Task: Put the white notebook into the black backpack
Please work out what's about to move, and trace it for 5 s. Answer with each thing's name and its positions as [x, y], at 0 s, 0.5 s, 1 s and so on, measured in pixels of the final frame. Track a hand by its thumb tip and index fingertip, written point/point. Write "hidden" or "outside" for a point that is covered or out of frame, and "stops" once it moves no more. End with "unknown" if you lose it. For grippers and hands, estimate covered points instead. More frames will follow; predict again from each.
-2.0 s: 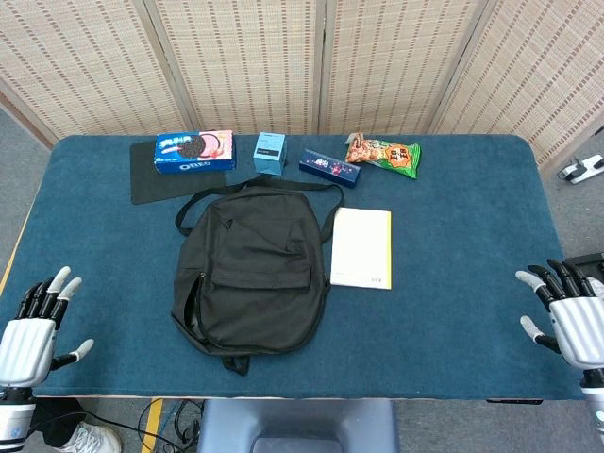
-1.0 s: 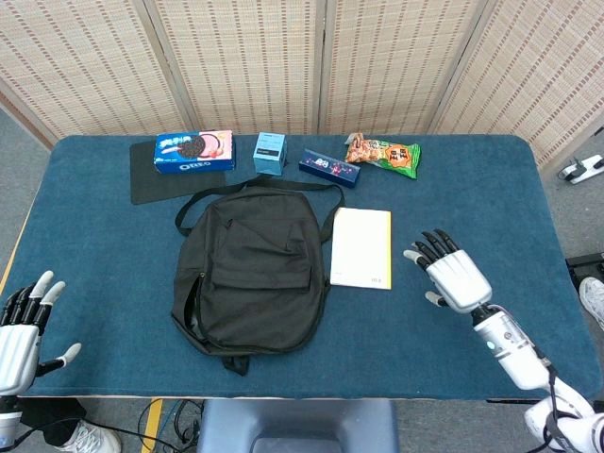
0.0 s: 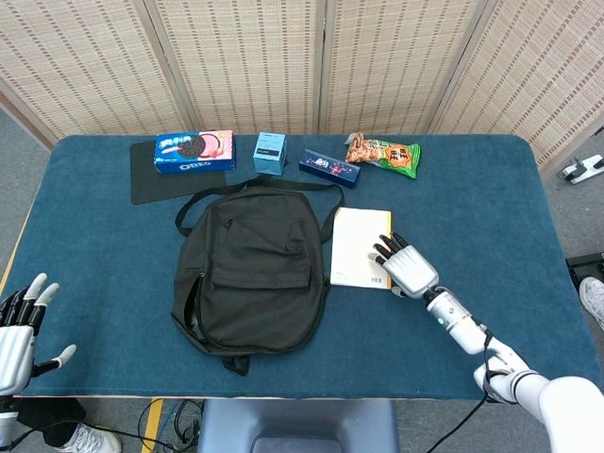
white notebook: [361, 248] [360, 246] [352, 238] [350, 236] [349, 234] [348, 233] [357, 233] [377, 229] [392, 211] [401, 210] [407, 210]
left hand: [75, 346]/[58, 285] [74, 347]/[57, 286] [75, 347]/[57, 286] [76, 347]/[59, 286] [77, 347]/[61, 286] [78, 346]/[62, 285] [83, 336]/[74, 274] [120, 323]/[132, 263] [170, 332]/[202, 283] [200, 342]/[238, 299] [212, 343]/[250, 301]
right hand: [393, 289]/[370, 256] [388, 287]/[364, 256] [376, 279]/[355, 253] [367, 274]/[346, 246] [359, 270]/[346, 249] [360, 270]/[352, 249] [374, 263]/[366, 244] [397, 248]/[389, 232] [417, 237]/[410, 222] [428, 238]/[420, 222] [434, 238]/[427, 222]

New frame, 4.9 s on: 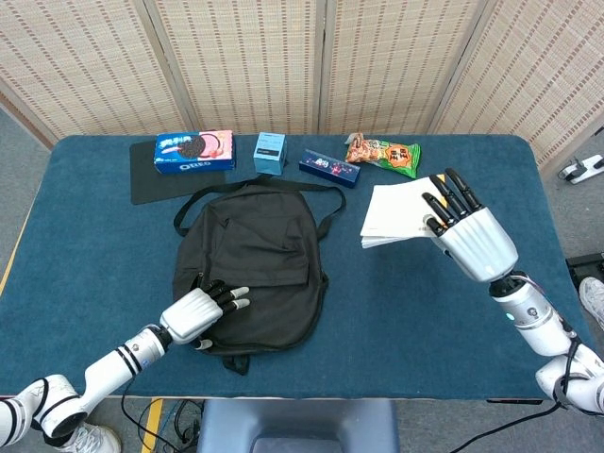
white notebook: [406, 210] [410, 210] [413, 210] [417, 209] [410, 213] [379, 239] [329, 283] [291, 308] [273, 314] [262, 311] [254, 302]
left hand: [210, 343]/[249, 302] [216, 343]/[254, 300] [227, 333]/[261, 290] [233, 318]/[251, 293] [235, 301]/[244, 286] [241, 261]/[241, 245] [237, 233]/[229, 211] [238, 219]/[226, 197] [235, 219]/[224, 197] stops
right hand: [433, 238]/[426, 222] [438, 238]/[431, 222] [443, 238]/[436, 221] [446, 237]/[441, 219] [442, 241]/[436, 224] [417, 269]/[412, 254] [377, 310]/[372, 297] [334, 327]/[327, 313] [304, 329]/[295, 314] [287, 328]/[277, 314] [278, 319]/[268, 307]

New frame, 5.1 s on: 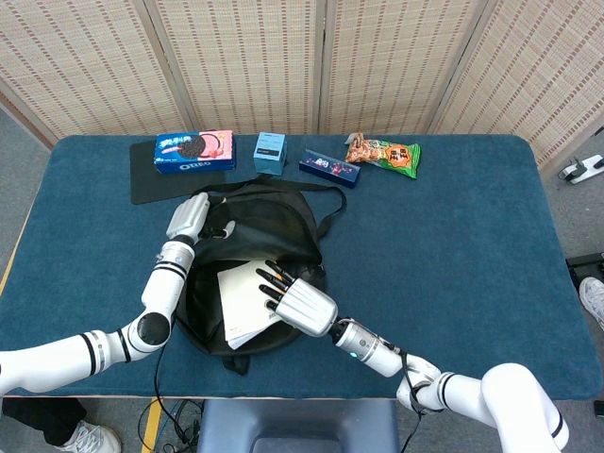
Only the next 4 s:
white notebook: [253, 300] [247, 289] [247, 284] [247, 282] [248, 282] [249, 282] hidden hidden hidden
left hand: [233, 222]/[224, 199] [235, 225]/[227, 202] [232, 223]/[225, 201] [230, 225]/[223, 203] [231, 227]/[224, 207] [232, 234]/[230, 213] [216, 250]/[216, 213] [162, 268]/[162, 223] [120, 284]/[117, 241]
right hand: [277, 316]/[266, 305] [271, 303]/[261, 292] [269, 298]/[261, 286] [268, 296]/[253, 270] [269, 296]/[247, 271] [287, 296]/[262, 268] [345, 293]/[319, 256] [420, 289]/[401, 252] [467, 292]/[457, 262]

